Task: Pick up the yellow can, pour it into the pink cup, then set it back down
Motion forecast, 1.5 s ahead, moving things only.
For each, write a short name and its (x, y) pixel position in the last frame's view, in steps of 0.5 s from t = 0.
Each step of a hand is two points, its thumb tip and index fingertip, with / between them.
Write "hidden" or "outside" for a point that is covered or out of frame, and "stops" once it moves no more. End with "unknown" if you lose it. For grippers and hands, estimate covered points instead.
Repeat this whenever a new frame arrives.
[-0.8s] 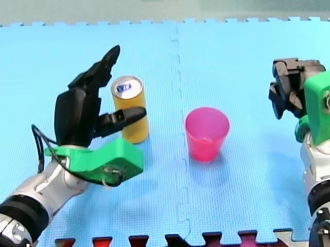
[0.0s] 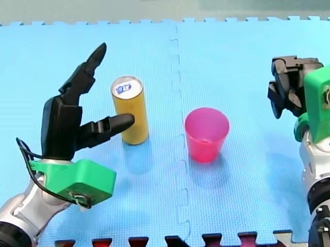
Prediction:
left robot hand: (133, 119)/(105, 44) (105, 90)/(77, 33) (99, 76)/(80, 30) (102, 70)/(81, 30)

